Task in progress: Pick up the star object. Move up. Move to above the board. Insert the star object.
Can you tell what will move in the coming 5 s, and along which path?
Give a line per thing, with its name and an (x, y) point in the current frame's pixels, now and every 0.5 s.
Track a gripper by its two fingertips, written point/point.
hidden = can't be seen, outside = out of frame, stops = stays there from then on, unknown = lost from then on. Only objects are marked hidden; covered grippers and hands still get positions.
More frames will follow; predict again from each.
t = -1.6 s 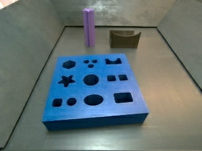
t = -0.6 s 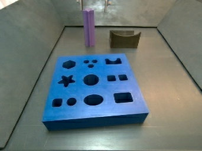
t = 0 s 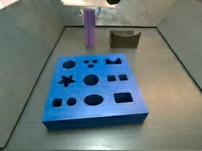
purple star peg: (90, 28) (90, 27) (91, 27) (91, 21) (90, 14) (91, 9) (91, 6) (92, 3) (93, 2) (90, 7) (80, 21)
gripper: (97, 24)/(85, 23) (95, 25)/(86, 25) (97, 24)/(88, 24) (96, 23)/(87, 22) (95, 11)/(86, 11) outside outside outside outside outside (93, 6)/(76, 5)

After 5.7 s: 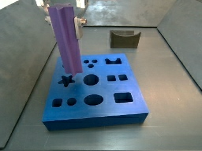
purple star peg: (66, 40) (59, 50) (57, 55) (60, 55) (63, 55) (64, 55) (66, 54) (69, 52) (69, 52) (68, 52) (72, 53)
blue board with shaped holes: (93, 90) (93, 90) (93, 90) (93, 89) (94, 88) (95, 87) (96, 85) (97, 83) (98, 82) (97, 82) (99, 82)
gripper: (79, 37)/(62, 36) (68, 51)/(53, 49) (69, 51)/(54, 50) (71, 52)/(56, 51) (73, 52)/(59, 51) (75, 54)/(61, 52) (78, 53)/(64, 51) (79, 52)/(65, 50) (79, 52)/(66, 50) (79, 53)/(65, 51) (81, 53)/(67, 51)

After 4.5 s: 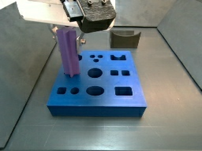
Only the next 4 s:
purple star peg: (68, 52) (72, 53) (74, 53) (76, 52) (79, 51) stops
blue board with shaped holes: (97, 82) (99, 82) (101, 81) (103, 78) (105, 75) (104, 75) (104, 75) (105, 76) (105, 77)
gripper: (79, 53)/(65, 51) (81, 53)/(67, 51) (85, 55)/(71, 53) (91, 51)/(78, 49) (88, 53)/(75, 52) (87, 54)/(75, 53) stops

